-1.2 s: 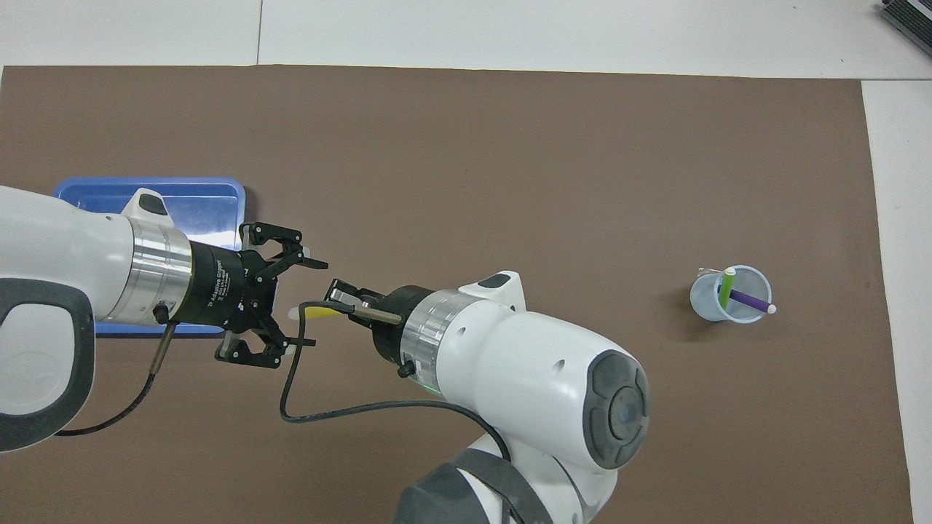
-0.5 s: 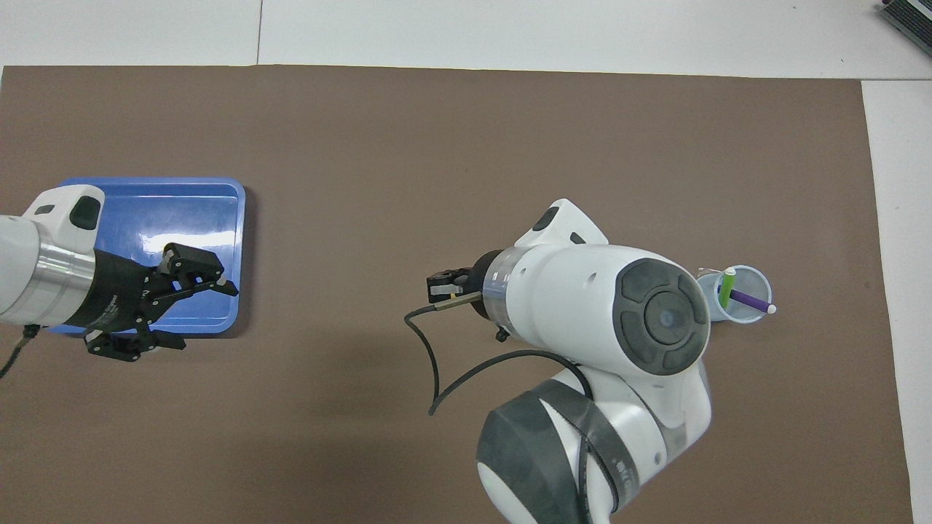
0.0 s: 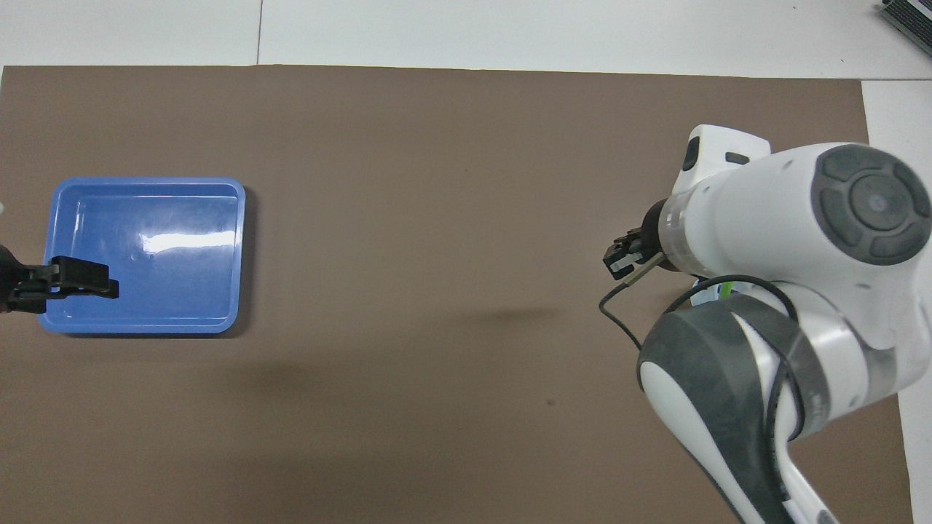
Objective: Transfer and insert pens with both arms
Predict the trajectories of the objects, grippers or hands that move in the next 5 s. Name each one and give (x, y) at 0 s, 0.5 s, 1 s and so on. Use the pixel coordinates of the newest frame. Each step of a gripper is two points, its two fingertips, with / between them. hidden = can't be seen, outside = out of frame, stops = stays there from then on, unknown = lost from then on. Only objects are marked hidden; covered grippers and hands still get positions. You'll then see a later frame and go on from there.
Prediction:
robot's left gripper: (107, 288)/(37, 303) (74, 238)/outside (83, 230)/(2, 237) (71, 237)/outside (81, 239)/outside (71, 240)/outside stops
robot's right gripper: (635, 236)/(624, 244) (726, 234)/(716, 242) (734, 263)/(725, 271) (730, 269)/(721, 277) (736, 262)/(709, 288) (745, 250)/(706, 286) (777, 240)/(719, 284) (800, 229)/(736, 273) (823, 214)/(755, 248) (824, 213)/(754, 241) (840, 220)/(766, 238)

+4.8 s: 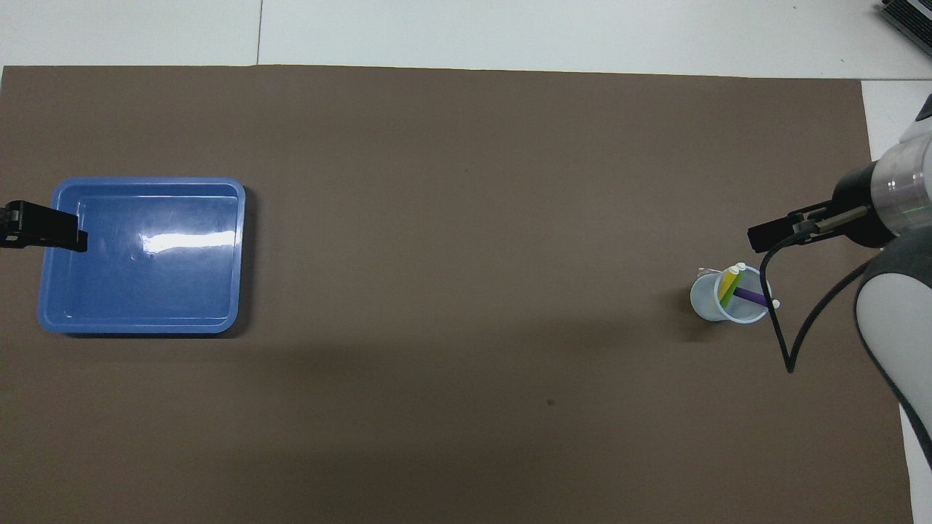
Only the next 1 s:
robot's right gripper: (831, 217)/(758, 238) (867, 227)/(792, 241) (866, 229)/(789, 239)

